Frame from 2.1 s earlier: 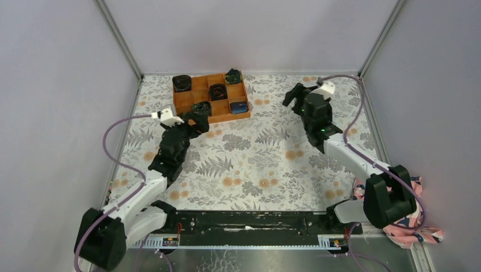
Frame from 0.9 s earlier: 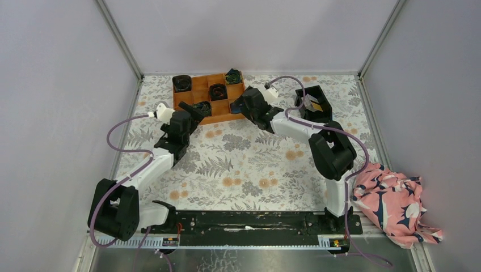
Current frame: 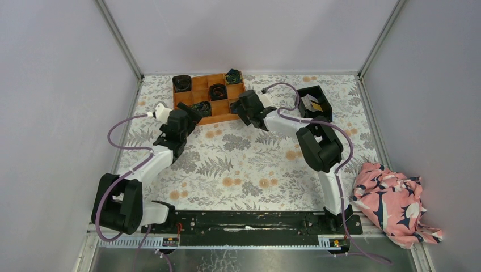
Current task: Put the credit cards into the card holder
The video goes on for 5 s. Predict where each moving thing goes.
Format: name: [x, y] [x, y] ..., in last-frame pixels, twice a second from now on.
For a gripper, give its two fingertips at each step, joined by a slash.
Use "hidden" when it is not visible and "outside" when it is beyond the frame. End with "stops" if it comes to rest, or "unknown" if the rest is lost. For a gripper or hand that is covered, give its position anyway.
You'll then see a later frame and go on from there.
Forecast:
blue card holder: [239, 107] [239, 106] [238, 106] [234, 123] [234, 152] [235, 156] [235, 156] [234, 156] [234, 156] hidden hidden
robot's left gripper: [184, 126]/[196, 111] [183, 126]/[195, 112] [184, 126]/[195, 111] [185, 121]/[196, 108] [205, 145]/[217, 136] [215, 156]/[221, 153] [218, 159]/[227, 154] [219, 160]/[227, 155] [221, 157]/[229, 153] stops
robot's right gripper: [233, 106]/[241, 115] [239, 108]/[240, 110] [238, 107]/[239, 108] [236, 120]/[237, 121] [240, 157]/[240, 157] [239, 160]/[243, 161] [250, 160]/[256, 159] [238, 156]/[244, 152] [237, 158]/[246, 152] [236, 156]/[244, 149] [233, 155]/[241, 148]

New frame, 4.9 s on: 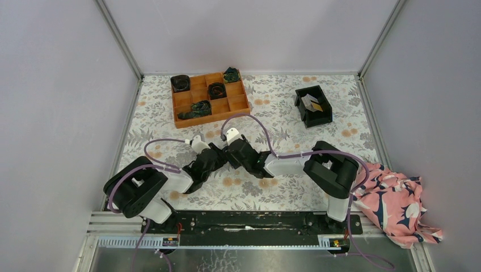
robot's left gripper: [223, 155]/[228, 152] [223, 155]/[228, 152] [223, 155]/[228, 152] [225, 153]/[229, 150] [228, 150]/[235, 146] [236, 146]/[236, 146] [235, 146]/[235, 146] [227, 147]/[233, 144] [220, 141]/[233, 136] [246, 117]/[259, 114] [269, 110]/[281, 107]
robot's right gripper: [233, 155]/[242, 148] [233, 151]/[240, 146] [237, 147]/[238, 146] [239, 145]/[239, 145] [242, 146]/[242, 146] [245, 146]/[245, 146] [258, 142]/[258, 142] [263, 141]/[268, 139] [277, 109]/[294, 109] [309, 97]/[326, 100] [307, 99]/[322, 102]

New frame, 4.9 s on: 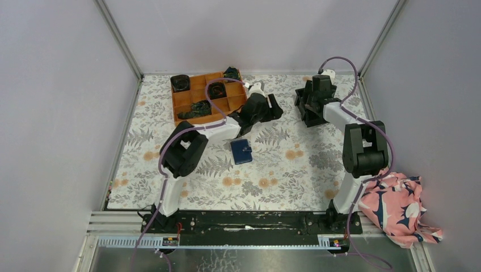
yellow credit card: hidden [316, 106] [315, 106] [314, 106] [312, 105] [311, 105] [310, 103] [310, 99] [310, 92] [308, 93] [286, 131]
robot's left gripper: [267, 111]/[279, 108] [277, 111]/[289, 107] [281, 111]/[291, 107] [283, 112]/[293, 109] [284, 112]/[293, 109] [284, 113]/[294, 109] [283, 115]/[293, 111] [282, 115]/[292, 112] [282, 111]/[293, 108] [270, 117]/[280, 115] [257, 127]/[266, 127]
robot's right gripper: [308, 98]/[323, 102] [307, 96]/[320, 100] [304, 98]/[316, 102] [304, 98]/[312, 102] [302, 97]/[307, 99] [303, 97]/[306, 98] [307, 96]/[308, 96] [310, 94]/[310, 94] [315, 85]/[315, 85] [312, 85]/[312, 85] [292, 123]/[292, 123]

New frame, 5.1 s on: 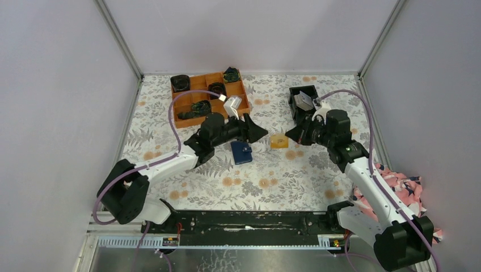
yellow credit card: [280, 141] [274, 155] [270, 160] [268, 157] [265, 145] [261, 138] [260, 136] [262, 135] [259, 133] [254, 131] [242, 147]
robot's left gripper: [258, 128]/[267, 131] [264, 146]/[269, 154] [266, 150]/[270, 156] [266, 154]/[266, 154] [263, 142]/[263, 142] [254, 134]/[254, 134] [254, 132]/[254, 132] [258, 132]/[258, 132] [251, 137]/[252, 135] [235, 136]/[238, 133] [227, 146]/[231, 144]
robot's right gripper: [286, 133]/[286, 133] [279, 148]/[279, 148] [275, 150]/[275, 150] [274, 149]/[274, 149] [279, 138]/[284, 138] [275, 139]/[279, 141] [271, 133]/[273, 134] [264, 135]/[266, 137] [259, 132]/[259, 132] [253, 130]/[253, 130] [241, 147]/[241, 147]

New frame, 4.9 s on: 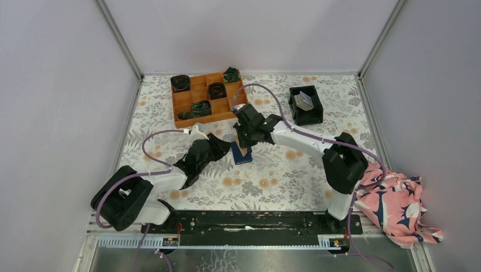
yellow credit card: [241, 147] [246, 150] [251, 150] [257, 150] [257, 147] [258, 146] [258, 146] stops
robot's right gripper: [241, 145]/[241, 145] [245, 148]/[245, 148] [250, 147]/[250, 147] [259, 146]/[259, 146] stops

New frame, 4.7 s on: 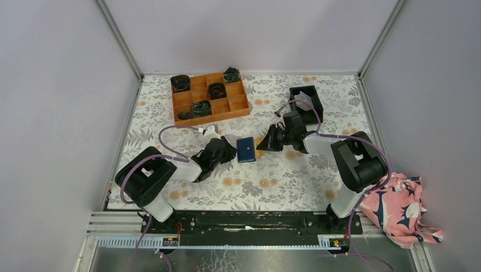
robot's right gripper: [258, 148]/[258, 148] [257, 149]/[257, 149] [257, 152]/[257, 152] [257, 153]/[257, 153] [259, 153]/[259, 153] [258, 152]/[258, 152] [256, 151]/[256, 151] [253, 150]/[253, 150] [248, 149]/[248, 149] [245, 145]/[245, 145] [241, 146]/[241, 146]

